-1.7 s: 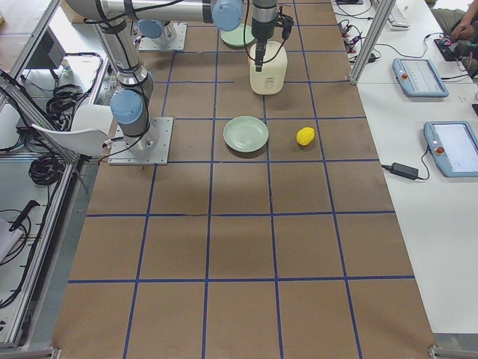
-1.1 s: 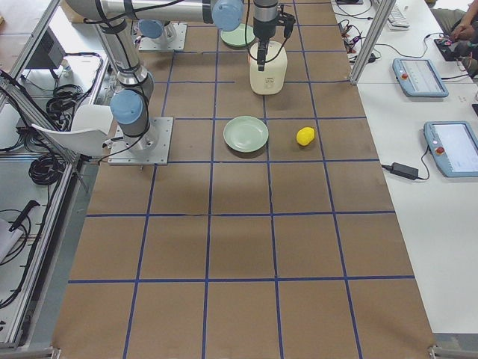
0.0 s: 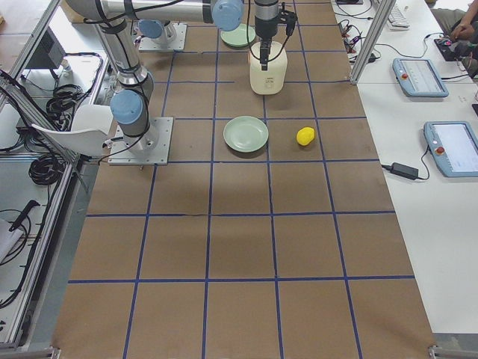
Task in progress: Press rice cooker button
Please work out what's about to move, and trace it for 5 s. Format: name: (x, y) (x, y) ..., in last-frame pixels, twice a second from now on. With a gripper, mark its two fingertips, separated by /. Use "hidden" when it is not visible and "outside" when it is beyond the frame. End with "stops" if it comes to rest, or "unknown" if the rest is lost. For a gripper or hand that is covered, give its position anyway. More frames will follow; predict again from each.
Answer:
robot's right gripper: (268, 55)/(265, 70) (272, 55)/(269, 70) (273, 54)/(270, 69) (277, 55)/(274, 70) (277, 50)/(275, 66) (277, 53)/(275, 66) (275, 61)/(275, 63) (274, 58)/(274, 58) stops

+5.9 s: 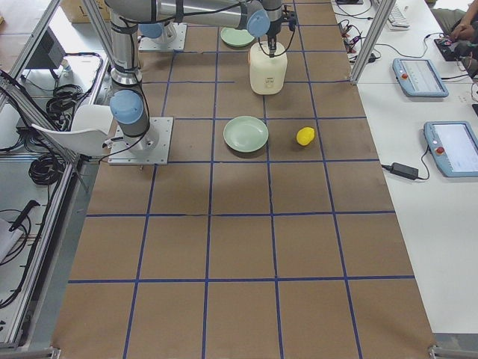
cream rice cooker lid: (268, 54) (268, 54) (268, 54) (268, 50) (269, 45) (269, 40) (268, 33) stops
robot's right gripper: (272, 57)/(272, 57) (270, 58)/(270, 59) (271, 60)/(271, 60) (271, 60)/(271, 60) (272, 54)/(272, 54) (274, 46)/(275, 47) (282, 40)/(282, 50) (289, 46)/(287, 61) (284, 55)/(284, 70) (277, 55)/(277, 70) (277, 53)/(276, 69)

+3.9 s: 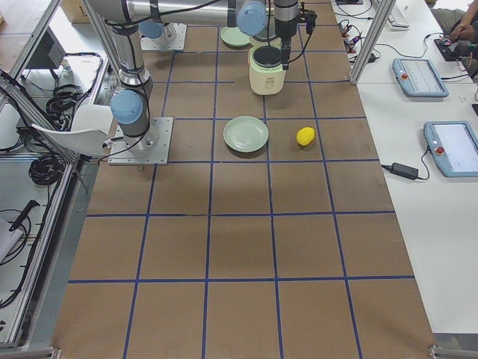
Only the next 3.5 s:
robot's right gripper: (287, 54)/(286, 69) (279, 55)/(278, 71) (277, 54)/(276, 69) stops

